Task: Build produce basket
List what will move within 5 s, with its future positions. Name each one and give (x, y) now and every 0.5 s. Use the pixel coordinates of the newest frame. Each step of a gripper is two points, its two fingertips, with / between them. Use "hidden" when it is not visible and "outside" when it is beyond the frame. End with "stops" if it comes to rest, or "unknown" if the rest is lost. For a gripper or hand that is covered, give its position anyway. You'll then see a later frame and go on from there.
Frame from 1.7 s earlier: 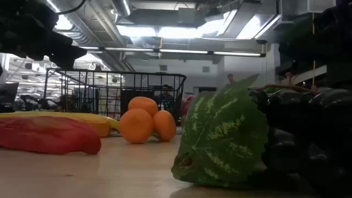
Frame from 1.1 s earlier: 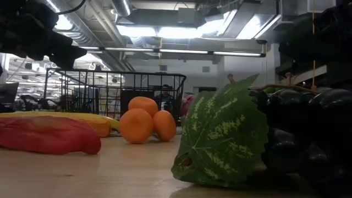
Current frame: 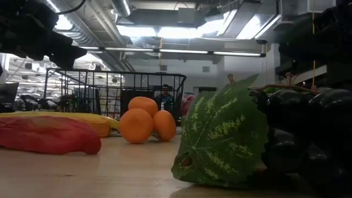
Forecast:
robot's left gripper: (85, 52)/(71, 42) (85, 52)/(71, 42) (85, 52)/(71, 42) (89, 36)/(77, 28) (93, 20)/(87, 11) (94, 22)/(91, 15) (95, 30)/(93, 20) (95, 31)/(94, 20) (95, 25)/(87, 7) (93, 22)/(84, 5) (89, 20)/(76, 1)
robot's right gripper: (289, 49)/(279, 55) (289, 49)/(279, 55) (289, 50)/(279, 53) (290, 42)/(279, 51) (276, 49)/(271, 57) (278, 32)/(273, 40) (280, 21)/(276, 29) (283, 27)/(275, 38) (286, 14)/(278, 27) (281, 24)/(274, 37) (285, 21)/(277, 34)

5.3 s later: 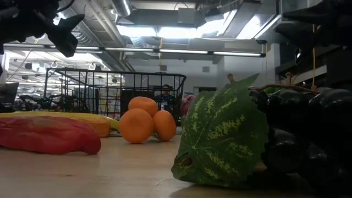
robot's left gripper: (83, 15)/outside (91, 23)/(80, 5) (99, 15)/outside (121, 33)/(116, 22) (133, 27)/(129, 15) (133, 27)/(130, 16) stops
robot's right gripper: (282, 21)/(275, 34) (280, 24)/(274, 36) (277, 29)/(272, 40) (277, 29)/(272, 41) (277, 23)/(274, 34) (268, 15)/(267, 25) (250, 29)/(252, 37) (247, 67)/(250, 72) (257, 94)/(263, 100) (269, 117)/(278, 121) (285, 130)/(292, 131)

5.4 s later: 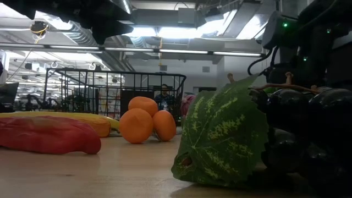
reddish-purple toy vegetable: hidden hidden hidden hidden hidden hidden hidden hidden hidden (222, 67) (185, 54)
robot's right gripper: (286, 130)/(292, 131) (274, 115)/(278, 117) (296, 118)/(296, 120) (307, 129)/(305, 129) (307, 134)/(305, 134) (297, 134)/(299, 134) (288, 137)/(296, 136) (287, 137)/(292, 137) (275, 116)/(276, 116) (232, 78)/(232, 78) (180, 47)/(181, 47)

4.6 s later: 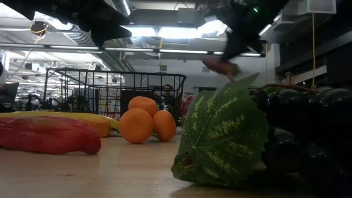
reddish-purple toy vegetable: (222, 67) (176, 51) (163, 58) hidden hidden hidden hidden hidden hidden hidden hidden
robot's right gripper: (216, 65)/(216, 65) (175, 50)/(175, 50) (162, 56)/(164, 58) (160, 51)/(165, 58) (178, 48)/(183, 55) (234, 83)/(241, 85) (240, 106)/(248, 106) (248, 123)/(256, 121) (248, 130)/(255, 128) (279, 130)/(284, 127) (281, 132)/(281, 130)

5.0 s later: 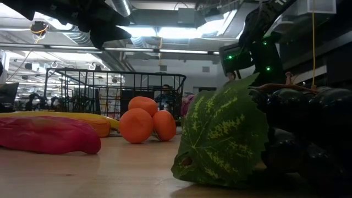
robot's left gripper: (132, 35)/(130, 24) (132, 35)/(130, 24) (132, 35)/(130, 25) (132, 35)/(130, 25) (131, 36)/(130, 25) (131, 36)/(130, 25) (131, 36)/(130, 25) (131, 18)/(129, 6) (130, 13)/(126, 0) (129, 12)/outside (118, 23)/(113, 13)
robot's right gripper: (281, 132)/(281, 130) (254, 133)/(253, 132) (256, 133)/(264, 133) (242, 116)/(248, 117) (237, 119)/(238, 119) (245, 129)/(245, 129) (239, 134)/(240, 134) (243, 126)/(243, 126) (218, 74)/(218, 74) (163, 37)/(164, 38) (139, 56)/(141, 56)

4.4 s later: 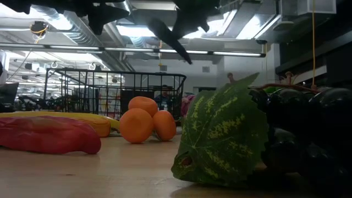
robot's left gripper: (129, 13)/outside (122, 21)/(117, 11) (101, 30)/(95, 20) (100, 32)/(95, 20) (99, 34)/(94, 22) (98, 36)/(94, 25) (97, 42)/(94, 27) (100, 37)/(93, 21) (102, 53)/(100, 36) (80, 42)/(72, 22) (49, 90)/(15, 80)
robot's right gripper: (170, 42)/(171, 42) (142, 50)/(143, 51) (127, 59)/(130, 61) (122, 51)/(131, 58) (134, 27)/(142, 36) (204, 52)/(212, 53) (249, 60)/(258, 57) (264, 61)/(268, 57) (270, 58)/(272, 54) (281, 48)/(288, 48) (285, 63)/(291, 66)

